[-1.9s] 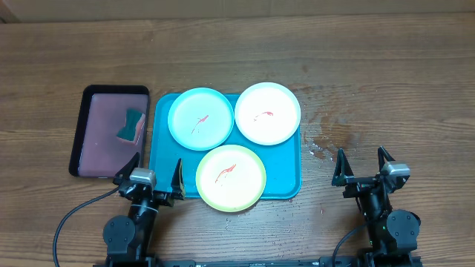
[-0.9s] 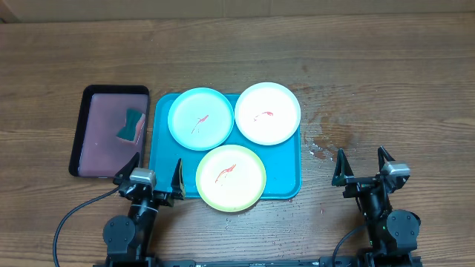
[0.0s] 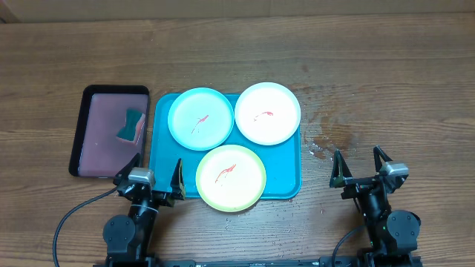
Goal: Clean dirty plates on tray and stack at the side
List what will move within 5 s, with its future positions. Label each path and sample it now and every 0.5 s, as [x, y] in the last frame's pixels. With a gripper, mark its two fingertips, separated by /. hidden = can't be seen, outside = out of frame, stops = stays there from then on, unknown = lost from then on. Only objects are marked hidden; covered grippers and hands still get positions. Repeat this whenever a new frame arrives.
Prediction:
pink and green sponge: [131, 126] [131, 126] [131, 126] [131, 126] hidden [131, 126] [131, 126] [131, 128] [133, 138] [136, 150] [134, 140]
robot's left gripper: [141, 155]/[180, 160] [131, 161]/[171, 162] [128, 155]/[169, 152] [120, 140]/[161, 134] [103, 119]/[138, 115] [118, 120]/[139, 120] [124, 126]/[140, 125] [133, 131]/[133, 131] [136, 139]/[136, 139] [141, 152]/[142, 152] [134, 140]/[136, 139]
robot's right gripper: [337, 151]/[375, 147] [333, 147]/[370, 142] [309, 138]/[342, 135] [276, 143]/[306, 135] [271, 143]/[301, 132] [273, 141]/[301, 131] [274, 141]/[300, 132] [275, 140]/[300, 132] [277, 140]/[303, 132] [277, 142]/[303, 133] [279, 147]/[304, 139]

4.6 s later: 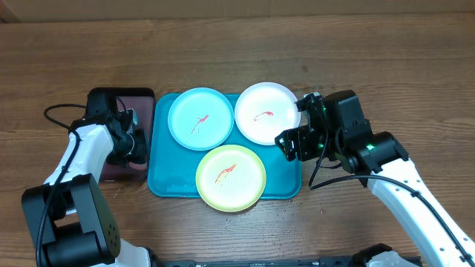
pink and green sponge: [137, 153] [134, 136] [134, 139] [134, 139] [158, 130] [226, 153] [237, 169] [231, 166] [225, 162] [232, 171] [232, 180]
robot's left gripper: [142, 153]/[142, 153] [131, 136]/[134, 135] [133, 139]/[133, 139] [134, 138]/[134, 138] [158, 128]/[158, 128] [232, 149]/[233, 149] [236, 171]/[236, 171] [236, 181]/[236, 181] [219, 165]/[219, 165] [231, 173]/[231, 173] [231, 179]/[231, 179]
robot's right gripper: [277, 142]/[303, 133] [277, 150]/[302, 142] [261, 169]/[280, 160] [262, 175]/[274, 170] [268, 166]/[269, 166] stops

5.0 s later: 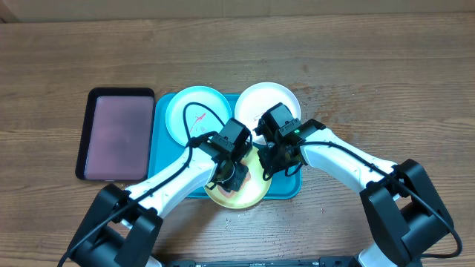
yellow plate: [237, 175] [234, 174] [234, 177] [236, 175] [237, 137] [230, 122] [226, 120] [252, 103] [279, 85] [343, 85] [358, 104]
pink and green sponge: [232, 180] [220, 169] [199, 152] [162, 139] [150, 134] [144, 132] stops
robot's left gripper: [231, 179]/[231, 179] [211, 169]/[212, 169] [191, 146]/[191, 146] [159, 138]/[161, 138] [145, 133]/[145, 133] [143, 133]/[143, 133] stops
robot's right gripper: [269, 165]/[269, 164] [268, 167]/[271, 166] [268, 172]/[270, 171] [267, 161]/[267, 161] [272, 123]/[272, 123] [267, 111]/[267, 111] [248, 120]/[248, 120] [247, 118]/[247, 118] [297, 95]/[297, 95] [383, 99]/[383, 99] [385, 129]/[385, 129]

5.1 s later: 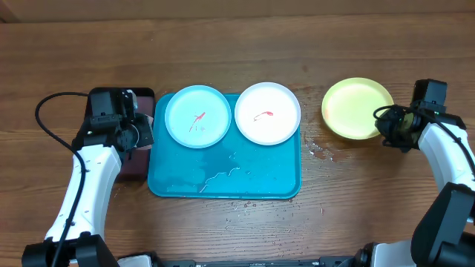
light blue plate: [198, 116] [198, 116] [198, 116] [198, 116] [198, 116] [197, 119] [195, 126] [196, 142] stops
pink and green sponge: [144, 132] [143, 131] hidden [133, 133] [135, 135] [136, 135] [136, 136] [136, 125] [132, 118] [125, 116] [116, 120]
robot's left gripper: [141, 131]/[141, 131] [140, 128]/[140, 128] [130, 124]/[130, 124] [132, 130]/[132, 130] [135, 135]/[136, 134] [123, 132]/[140, 130] [136, 137]/[137, 137] [134, 126]/[135, 126] [135, 118]/[135, 118] [125, 122]/[125, 122] [117, 122]/[118, 122]
robot's right gripper: [383, 127]/[386, 130] [320, 113]/[333, 118] [244, 113]/[262, 110] [217, 132]/[234, 132] [220, 134]/[231, 135] [219, 133]/[231, 134] [224, 139]/[229, 139] [230, 146]/[231, 146] [233, 144]/[234, 144] stops

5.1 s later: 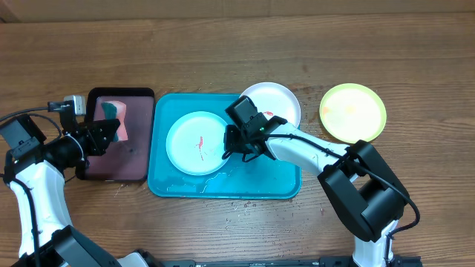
pink and green sponge: [114, 121] [120, 126] [134, 131] [170, 136] [207, 143] [203, 142] [201, 142] [199, 142] [170, 129] [145, 122] [139, 135]
robot's left gripper: [118, 122]/[118, 122] [123, 122]/[123, 122] [132, 134]/[132, 134] [182, 134]/[182, 134] [209, 151]/[209, 152] [198, 138]/[199, 138] [194, 132]/[194, 132] [198, 143]/[198, 143] [182, 127]/[182, 128] [135, 120]/[135, 120] [127, 136]/[148, 132]

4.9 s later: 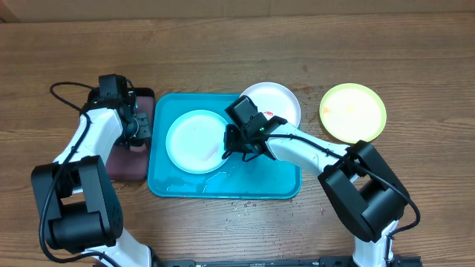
light blue plate: [198, 142] [198, 142] [198, 142] [198, 142] [198, 142] [198, 142] [198, 142] [198, 142] [198, 142] [202, 135] [206, 126]
robot's left gripper: [133, 136]/[142, 134] [126, 128]/[147, 124] [142, 126]/[142, 126] [125, 121]/[147, 118] [137, 133]/[138, 133] [120, 130]/[144, 127] [132, 128]/[142, 126] [133, 131]/[141, 129] [128, 134]/[128, 134] [129, 129]/[144, 128] [138, 129]/[155, 127]

